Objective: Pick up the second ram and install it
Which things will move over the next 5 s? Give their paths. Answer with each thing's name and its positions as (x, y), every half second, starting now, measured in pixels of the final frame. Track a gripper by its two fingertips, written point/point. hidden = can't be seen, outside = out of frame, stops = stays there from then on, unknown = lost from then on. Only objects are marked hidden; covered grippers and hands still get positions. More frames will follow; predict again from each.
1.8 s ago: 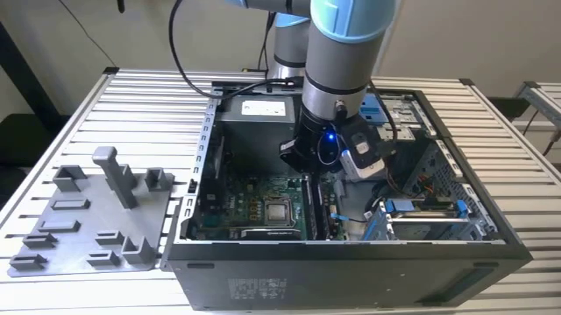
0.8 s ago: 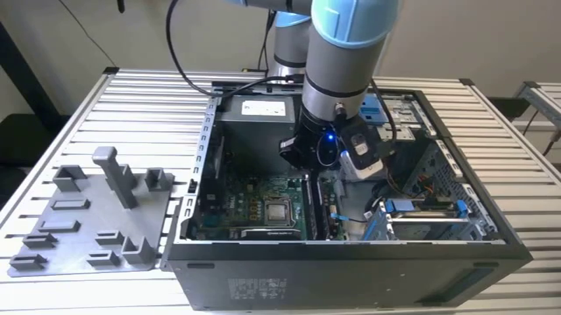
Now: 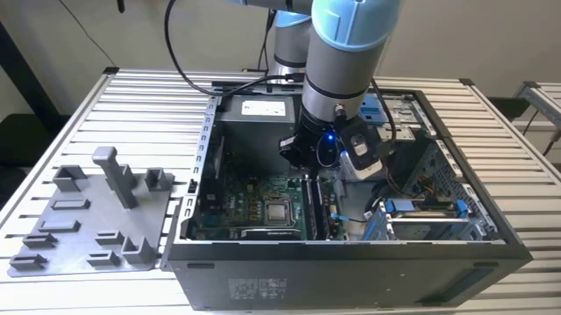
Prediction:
gripper: (313, 174)/(313, 174) (313, 177)/(313, 177) (315, 184)/(314, 184) (315, 188)/(315, 188) (315, 188)/(315, 188) (315, 188)/(315, 188) (315, 188)/(315, 188) (314, 190)/(314, 190) stops

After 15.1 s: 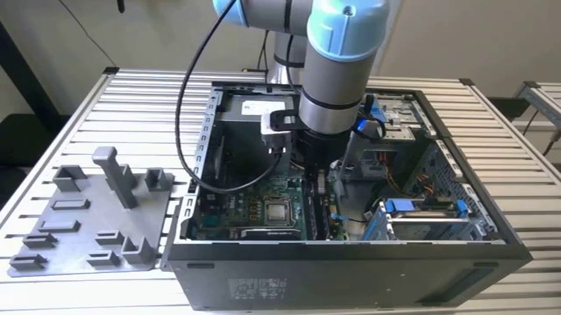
gripper: (310, 193)/(310, 193) (311, 193)/(311, 193) (313, 194)/(313, 194) (313, 197)/(314, 198) (314, 199)/(314, 199) (313, 200)/(313, 201) (313, 203)/(313, 204) (313, 201)/(313, 201) (315, 194)/(315, 194) (316, 187)/(316, 188) (317, 183)/(317, 183)

